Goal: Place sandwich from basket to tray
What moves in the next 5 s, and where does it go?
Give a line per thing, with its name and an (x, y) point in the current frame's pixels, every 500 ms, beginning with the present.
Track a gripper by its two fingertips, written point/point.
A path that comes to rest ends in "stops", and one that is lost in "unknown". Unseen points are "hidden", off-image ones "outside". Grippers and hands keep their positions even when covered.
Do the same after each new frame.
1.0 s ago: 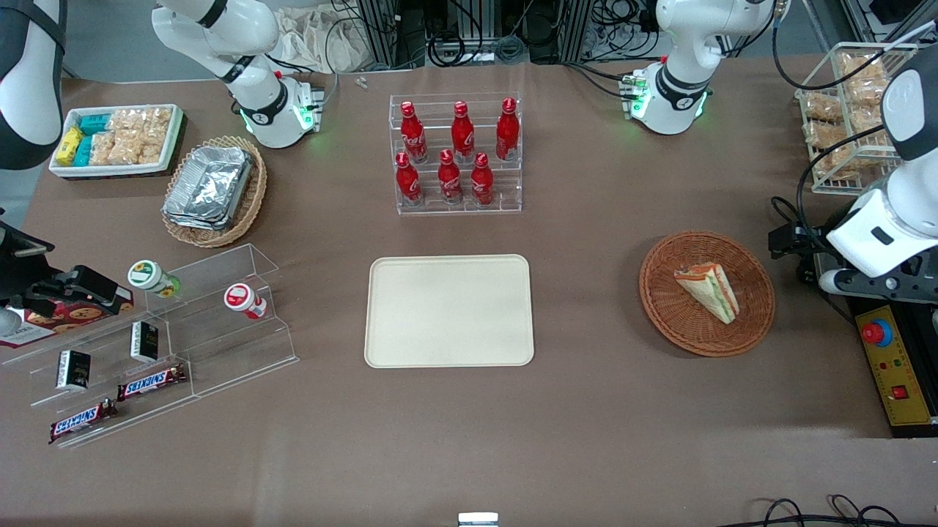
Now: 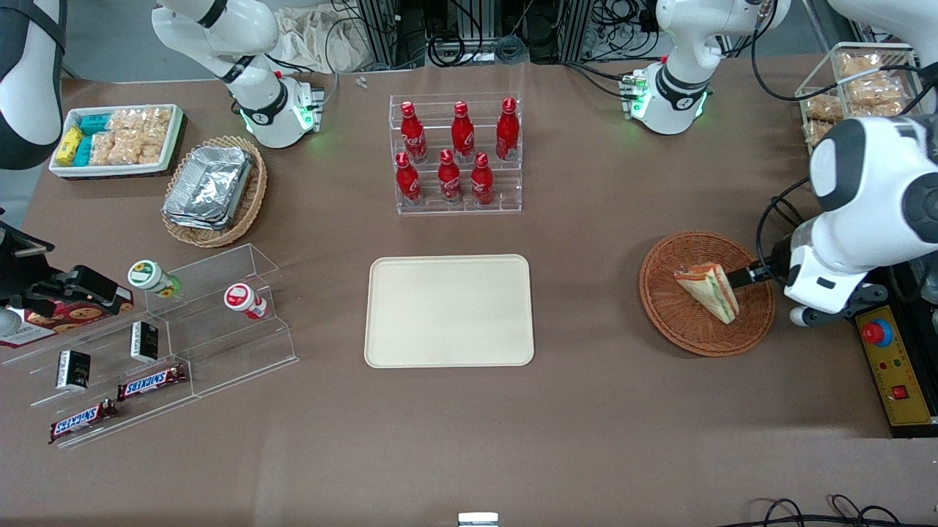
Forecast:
wrapped triangular sandwich: (709, 290) (709, 290) (709, 290) (709, 290) (713, 293) (762, 271) (734, 268) (640, 284) (555, 315) (535, 317) (522, 314)
gripper: (736, 283)/(780, 264) (711, 289)/(743, 264) (709, 285)/(739, 261) (705, 290)/(732, 267) (712, 291)/(721, 282) (757, 271)/(763, 267) (779, 244)/(788, 243) (636, 268)/(644, 268) (547, 298)/(554, 298) (513, 301)/(519, 301) (509, 302)/(526, 302)

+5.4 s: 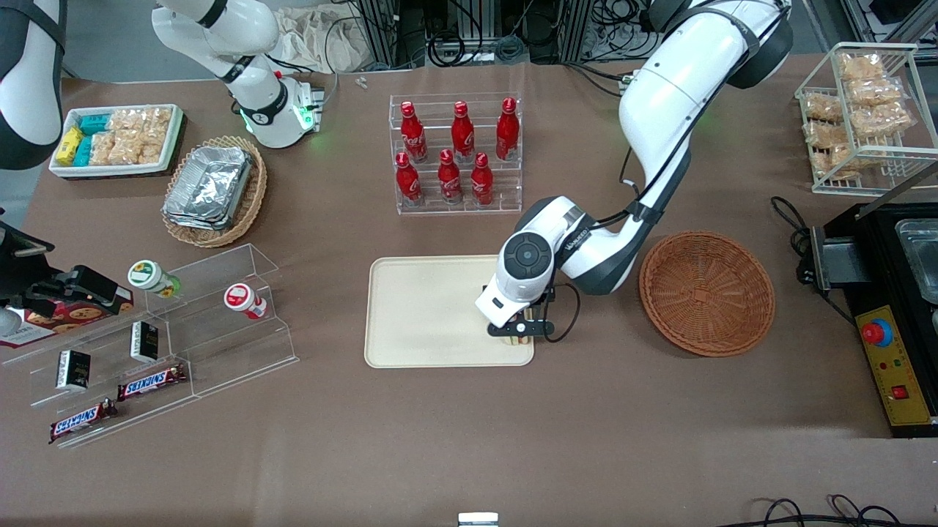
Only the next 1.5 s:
gripper: (499, 304)/(536, 303) (509, 315)/(551, 307) (599, 325)/(647, 308) (718, 290)/(776, 288)

